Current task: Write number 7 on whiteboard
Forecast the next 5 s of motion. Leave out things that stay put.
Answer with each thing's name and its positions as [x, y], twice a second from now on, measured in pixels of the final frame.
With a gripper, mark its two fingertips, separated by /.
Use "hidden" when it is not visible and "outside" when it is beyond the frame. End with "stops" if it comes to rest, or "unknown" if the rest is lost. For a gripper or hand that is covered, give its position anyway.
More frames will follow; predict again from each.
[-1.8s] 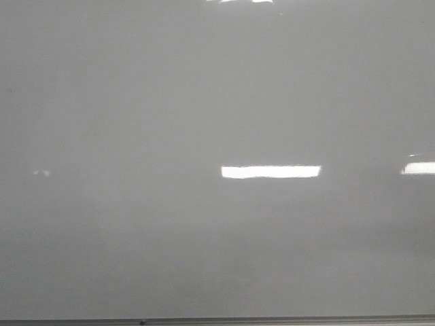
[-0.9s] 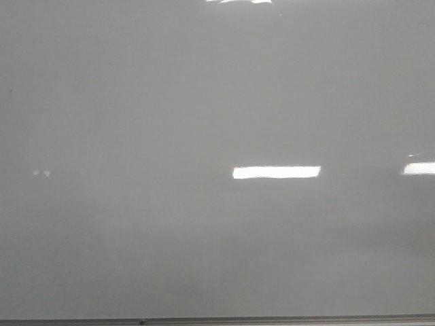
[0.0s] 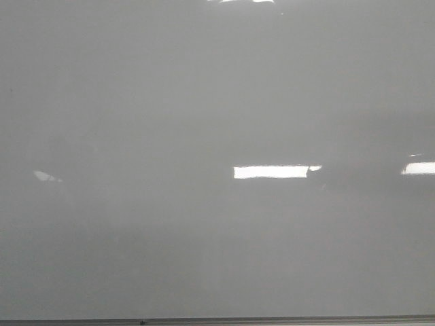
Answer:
black whiteboard marker with taped red magnet: hidden hidden hidden hidden hidden hidden hidden [108, 99] [145, 52] [144, 53] [176, 56]
left gripper: outside outside outside outside outside outside outside [78, 147]/[71, 117] [114, 108]/[103, 72] [113, 108]/[103, 73] [116, 115]/[111, 66]
right gripper: outside outside outside outside outside outside outside outside [258, 59]/[222, 26] [170, 51]/[135, 21] [207, 57]/[182, 32]

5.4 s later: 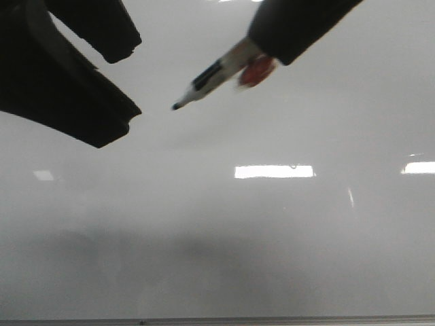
black whiteboard marker with taped red magnet: [242, 58] [279, 31] [232, 27] [221, 33] [267, 45] [269, 70] [229, 106] [202, 50] [149, 50] [137, 46] [139, 46]
left gripper: [121, 129]/[126, 50] [104, 87]/[118, 55] [73, 72]/[89, 43] [61, 67]/[76, 36] [63, 65]/[77, 34] [63, 65]/[78, 33] [63, 65]/[78, 33] [75, 81]/[93, 43] [98, 112]/[118, 61] [114, 113]/[107, 62] [118, 103]/[109, 61]
right gripper: [277, 56]/[256, 34] [308, 29]/[293, 11] [253, 24]/[242, 9] [238, 30]/[230, 17] [286, 44]/[277, 30] [290, 71]/[280, 56] [251, 106]/[238, 91] [244, 50]/[219, 27] [203, 53]/[168, 22] [193, 49]/[155, 16] [188, 52]/[147, 18]

